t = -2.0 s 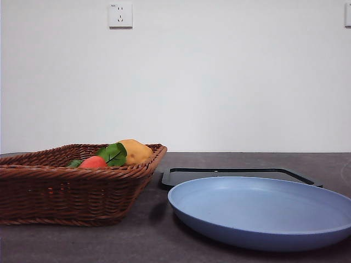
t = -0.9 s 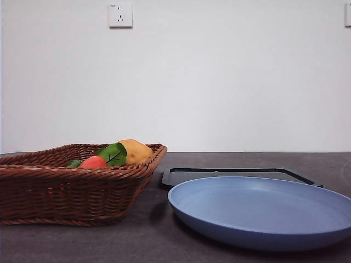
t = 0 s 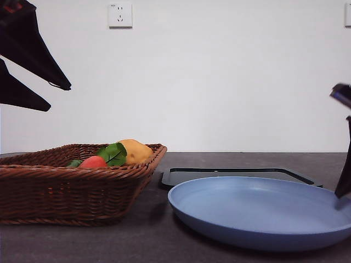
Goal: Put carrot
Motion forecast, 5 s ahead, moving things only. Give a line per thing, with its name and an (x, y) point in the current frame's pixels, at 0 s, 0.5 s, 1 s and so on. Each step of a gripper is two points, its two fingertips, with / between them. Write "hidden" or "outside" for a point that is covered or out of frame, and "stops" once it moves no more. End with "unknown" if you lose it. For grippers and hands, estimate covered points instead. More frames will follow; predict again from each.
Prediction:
orange carrot with green leaves: (92, 167) (92, 167) (92, 167) (92, 167) (98, 169) (125, 105) (226, 99) (219, 127) (279, 140) (260, 155) (250, 161)
blue plate: (264, 212) (270, 211) (272, 173) (274, 164) (274, 164) (274, 164) (274, 172) (259, 183) (262, 156) (246, 165) (243, 170)
left gripper: (70, 88)/(49, 108) (71, 87)/(49, 109) (97, 100)/(68, 114) (107, 168)/(80, 173) (97, 176)/(86, 175) (136, 100)/(116, 102) (242, 93)/(220, 101) (234, 123)/(211, 129) (236, 82)/(207, 101) (191, 15)/(171, 19) (173, 0)/(156, 5)
right gripper: (337, 195)/(350, 222) (342, 211)/(350, 219) (346, 171)/(350, 179) (346, 162)/(350, 171) (346, 162)/(350, 170) (346, 162)/(350, 170) (350, 167)/(350, 175) (340, 176)/(348, 184) (333, 147)/(340, 155) (299, 158)/(304, 161) (286, 162)/(299, 167)

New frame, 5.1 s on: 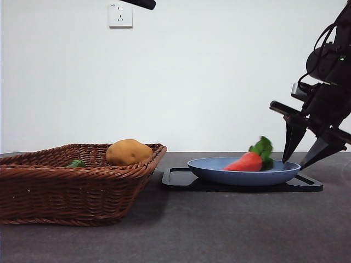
left gripper: (171, 0)/(154, 6) outside (58, 0)/(39, 19) outside outside outside outside outside outside outside outside
right gripper: (284, 162)/(300, 168) (295, 74)/(298, 75) (300, 9)/(303, 12) (334, 54)/(336, 58) (335, 54)/(337, 59) (335, 54)/(337, 59) (335, 54)/(337, 59) outside outside outside outside

